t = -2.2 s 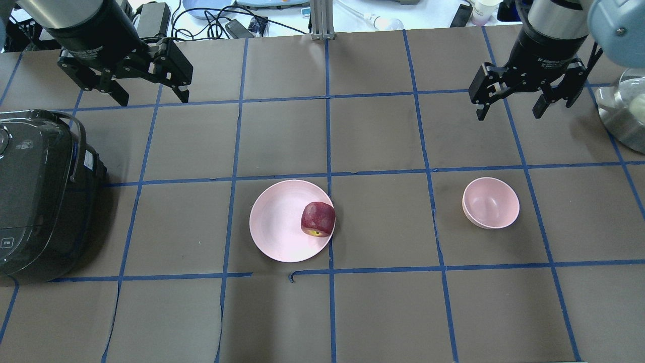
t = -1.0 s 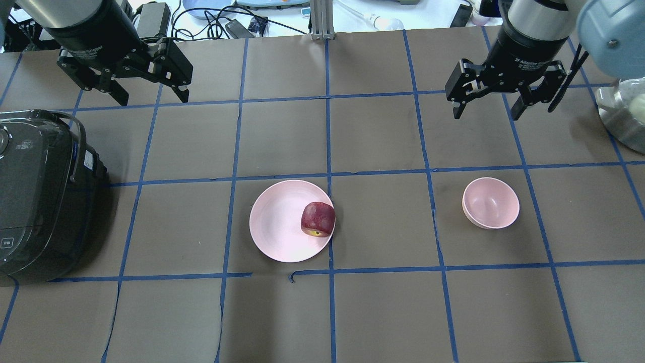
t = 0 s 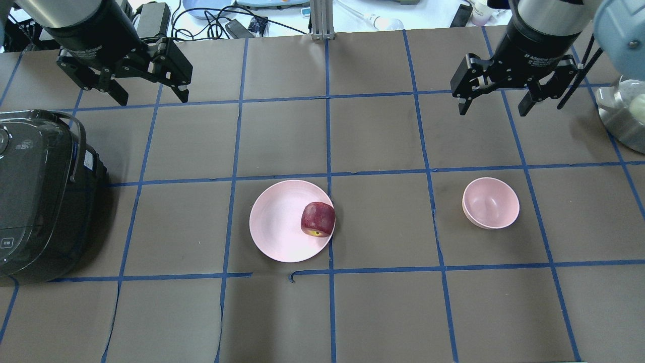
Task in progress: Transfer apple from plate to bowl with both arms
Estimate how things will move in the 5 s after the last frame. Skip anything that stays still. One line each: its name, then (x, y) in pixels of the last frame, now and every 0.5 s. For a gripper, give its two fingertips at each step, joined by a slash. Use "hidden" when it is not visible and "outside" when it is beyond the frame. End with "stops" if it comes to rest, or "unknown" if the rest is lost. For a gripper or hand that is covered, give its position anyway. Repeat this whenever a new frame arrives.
red apple: (319, 219) (319, 219) (319, 219) (319, 219) (319, 219) (319, 219) (319, 219) (318, 216) (317, 207) (301, 184) (296, 176)
pink plate: (292, 221) (292, 221) (292, 221) (292, 221) (292, 221) (292, 221) (292, 221) (293, 219) (293, 212) (284, 196) (283, 191)
small pink bowl: (491, 203) (491, 203) (491, 203) (491, 203) (491, 203) (491, 203) (491, 203) (490, 203) (488, 202) (482, 184) (454, 171)
robot's left gripper: (129, 102)/(185, 98) (127, 99)/(183, 96) (128, 101)/(184, 98) (162, 117)/(214, 112) (248, 159)/(292, 152) (287, 202)/(328, 197) (298, 215)/(337, 213) (302, 221)/(338, 222) (305, 209)/(336, 209) (287, 185)/(319, 183) (284, 178)/(316, 176)
robot's right gripper: (464, 112)/(519, 113) (465, 111)/(521, 112) (466, 110)/(522, 112) (469, 111)/(524, 113) (511, 122)/(564, 129) (517, 167)/(563, 178) (499, 189)/(539, 197) (491, 205)/(530, 212) (500, 211)/(514, 213) (508, 191)/(510, 191) (479, 176)/(481, 176)

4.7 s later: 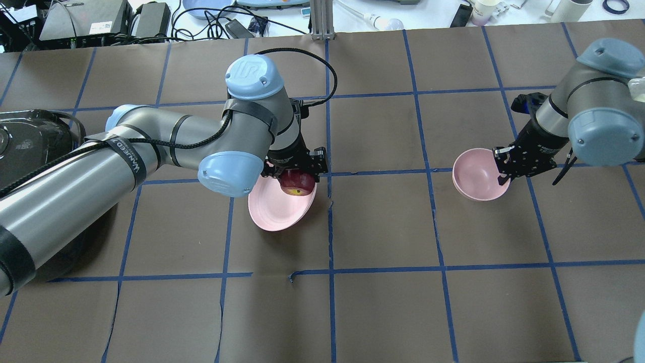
red apple: (297, 179) (295, 175) (287, 166) (291, 162) (309, 165) (328, 169) (361, 187) (377, 204) (378, 207) stops
small pink bowl: (481, 174) (441, 170) (396, 183) (382, 198) (378, 201) (374, 204) stops
robot's left gripper: (285, 182)/(317, 179) (284, 177)/(316, 175) (274, 164)/(306, 168) (278, 162)/(311, 164) (283, 162)/(316, 162) (309, 169)/(342, 163) (343, 192)/(375, 181) (361, 210)/(392, 200) (362, 215)/(392, 205) (362, 213)/(393, 203) (351, 189)/(390, 178)
robot's right gripper: (502, 182)/(504, 183) (464, 177)/(466, 177) (417, 189)/(418, 190) (403, 206)/(405, 206) (397, 212)/(398, 212) (389, 191)/(413, 194) (427, 161)/(465, 166) (467, 149)/(510, 155) (473, 141)/(518, 147) (481, 119)/(529, 125) (481, 117)/(530, 123)

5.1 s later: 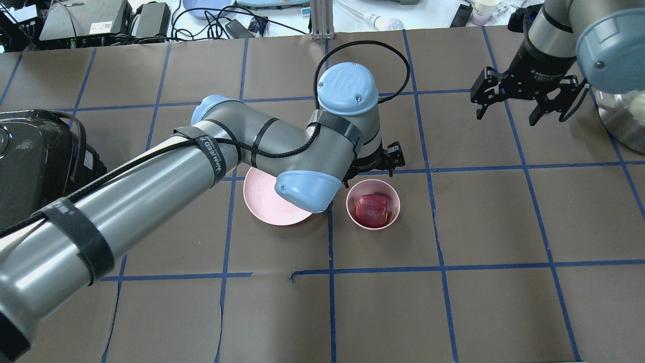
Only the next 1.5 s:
robot's left gripper: (349, 185)/(388, 174) (319, 166)/(367, 159) (242, 137)/(296, 133) (167, 114)/(221, 109)
robot's right gripper: (482, 117)/(530, 122) (472, 99)/(524, 103) (450, 107)/(504, 107) (448, 108)/(501, 108)

